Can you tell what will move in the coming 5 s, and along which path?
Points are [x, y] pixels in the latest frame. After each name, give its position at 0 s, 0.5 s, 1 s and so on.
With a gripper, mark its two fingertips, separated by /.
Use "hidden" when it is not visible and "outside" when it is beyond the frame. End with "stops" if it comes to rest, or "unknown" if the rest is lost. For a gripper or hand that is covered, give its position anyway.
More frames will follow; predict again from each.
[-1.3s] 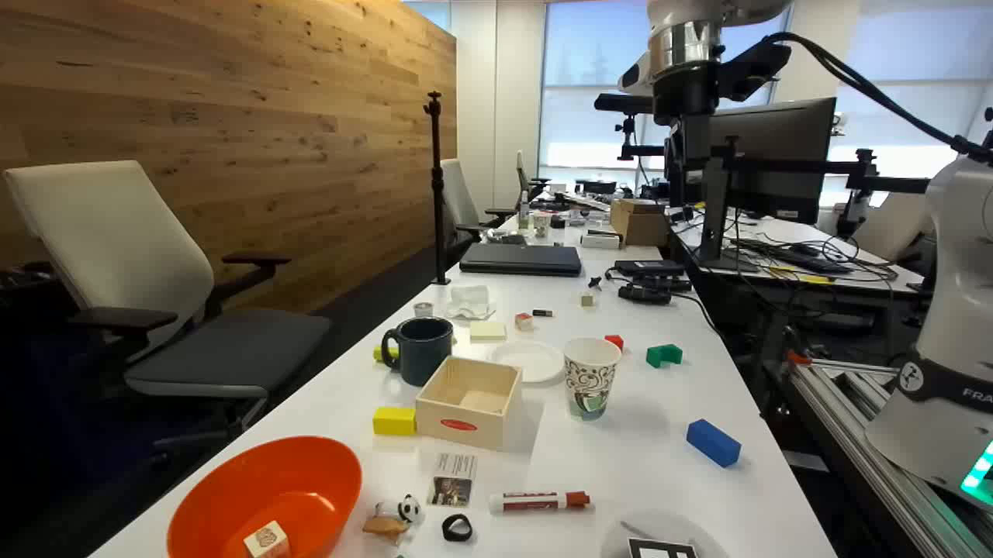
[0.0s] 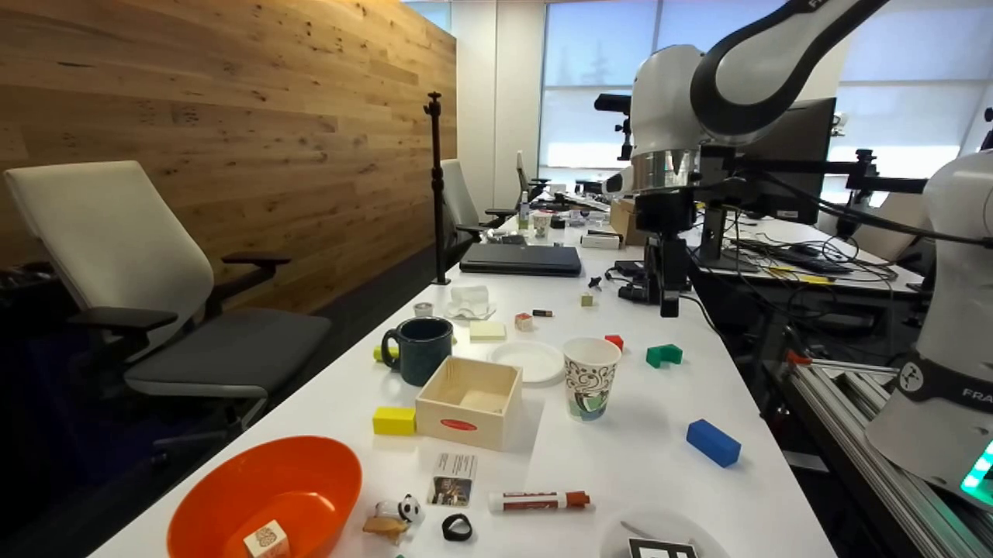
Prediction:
patterned paper cup: [590, 378] [590, 378] [590, 378] [589, 379] [585, 382] [584, 381] [583, 381] [583, 381] [583, 381] [574, 383] [563, 384]
gripper: [656, 303]/[668, 315] [650, 302]/[660, 316] [624, 313]/[631, 329] [614, 340]/[640, 359] [612, 358]/[647, 380] [600, 352]/[631, 377] [600, 353]/[630, 378] [598, 349]/[629, 374] [592, 357]/[620, 383] [576, 367]/[603, 396] [567, 382]/[585, 404]

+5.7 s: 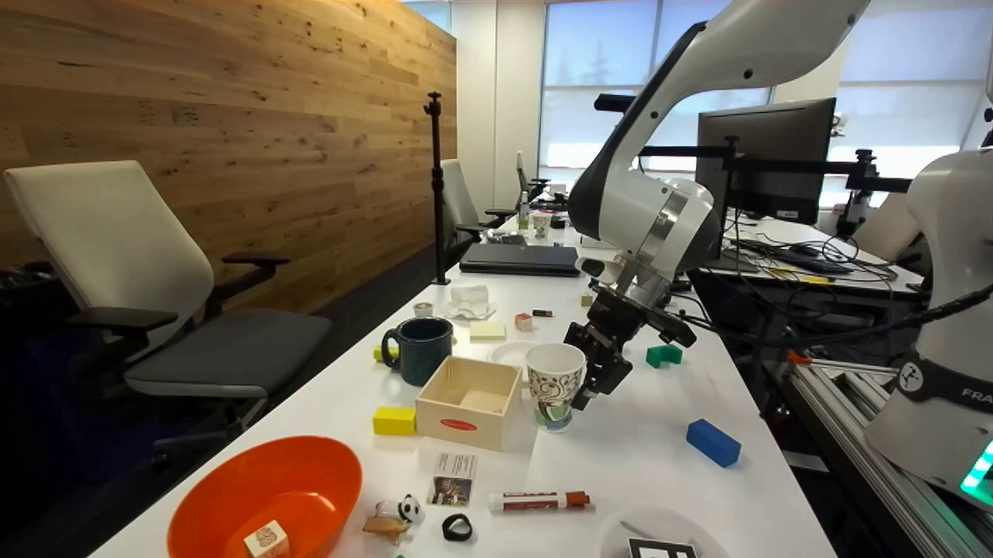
gripper: [562, 389]/[577, 407] [558, 382]/[585, 411] [554, 381]/[581, 411] [547, 375]/[574, 405] [541, 376]/[565, 405] [538, 381]/[552, 399] [553, 400]/[556, 403] [569, 396]/[570, 397] [565, 379]/[566, 380] [562, 372]/[563, 373] [558, 378]/[565, 386]

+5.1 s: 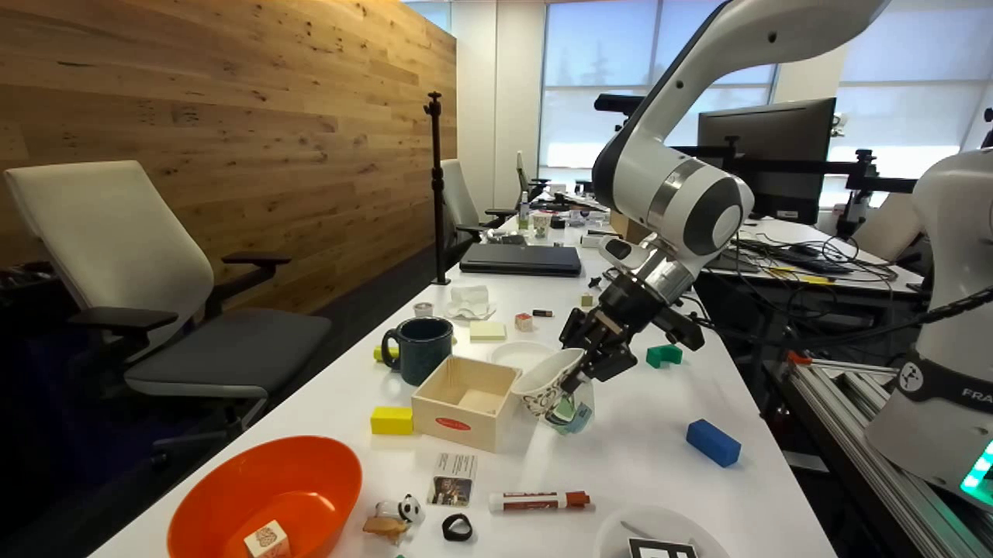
patterned paper cup: [555, 391] [561, 389] [564, 389] [573, 392] [584, 396] stops
gripper: [556, 377]/[567, 391] [548, 367]/[574, 398] [549, 366]/[578, 400] [568, 352]/[594, 387] [586, 356]/[616, 394] [590, 338]/[623, 380] [593, 330]/[623, 370] [596, 331]/[625, 371] [596, 334]/[627, 375] [595, 339]/[630, 382] [591, 339]/[623, 382]

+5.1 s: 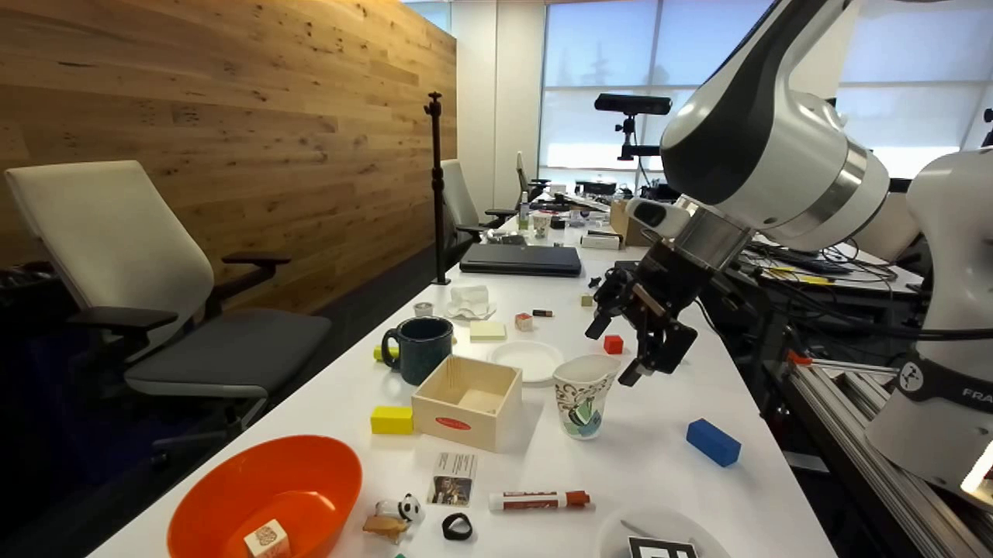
patterned paper cup: [585, 397] [585, 397] [585, 397] [585, 397] [583, 396] [580, 394] [579, 392] [570, 383] [547, 355] [514, 316] [480, 293]
gripper: [591, 339]/[623, 382] [588, 334]/[616, 376] [588, 335]/[616, 377] [590, 341]/[618, 382] [592, 356]/[620, 395] [585, 368]/[597, 385] [584, 372]/[585, 374] [579, 369]/[581, 371] [560, 337]/[561, 339] [531, 302]/[532, 304] [497, 278]/[499, 280]

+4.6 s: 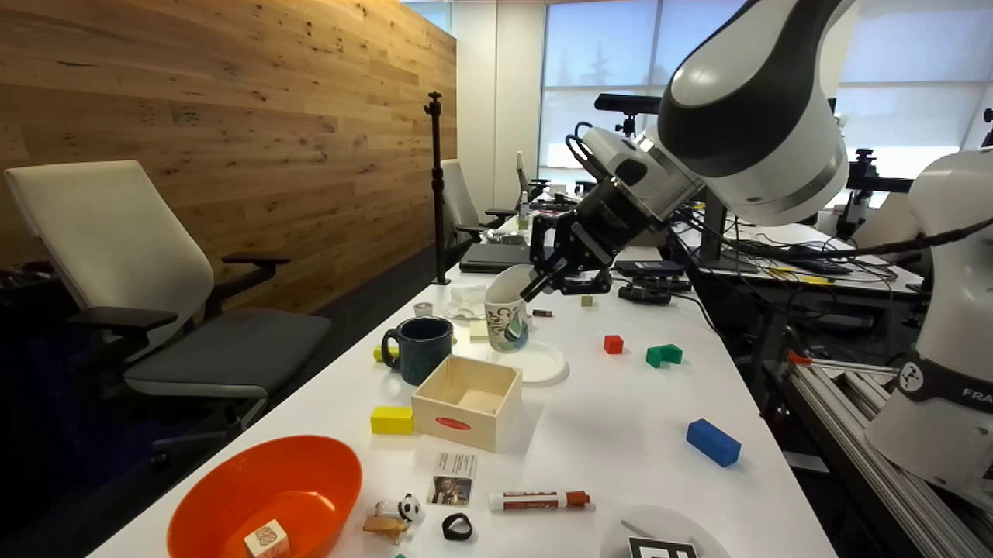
patterned paper cup: [509, 308] [473, 289] [438, 272] [415, 306] [401, 349] [404, 370] [391, 369] [359, 349] [320, 313] [301, 357] [276, 383]
gripper: [524, 296]/[526, 298] [491, 274]/[492, 276] [453, 259]/[455, 261] [409, 273]/[410, 276] [410, 353]/[412, 356] [416, 384]/[418, 386] [406, 371]/[408, 374] [364, 317]/[366, 320] [323, 287]/[324, 291] [300, 323]/[301, 327] [277, 339]/[277, 343]

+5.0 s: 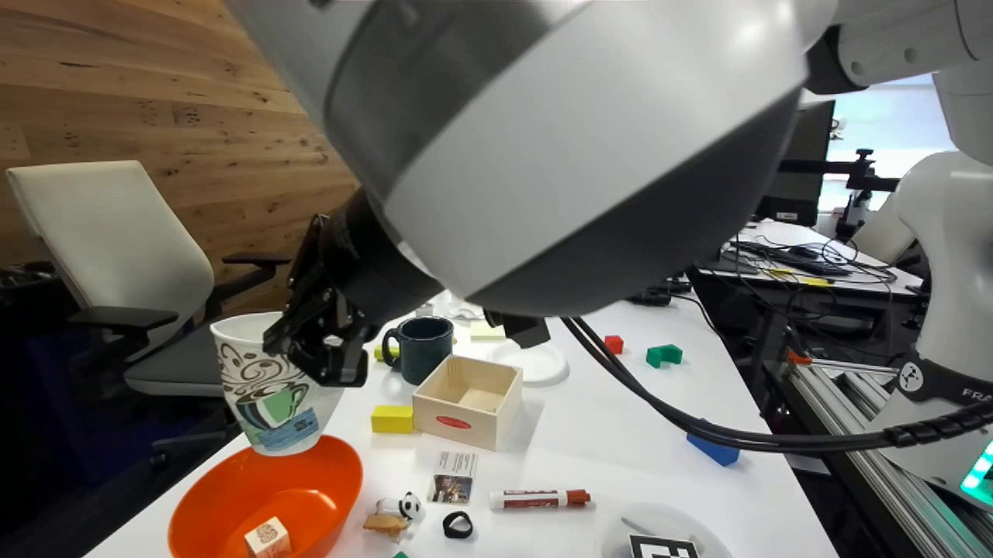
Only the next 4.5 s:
patterned paper cup: [276, 383] [261, 396] [250, 415] [240, 434] [215, 433] [206, 429] [216, 420] [225, 412] [245, 422] [272, 449]
gripper: [277, 339]/[277, 343] [256, 350]/[255, 353] [249, 368]/[247, 371] [242, 385]/[240, 387] [223, 381]/[221, 384] [203, 362]/[200, 364] [184, 348]/[181, 349] [226, 345]/[223, 345] [282, 370]/[280, 370] [315, 402]/[313, 403]

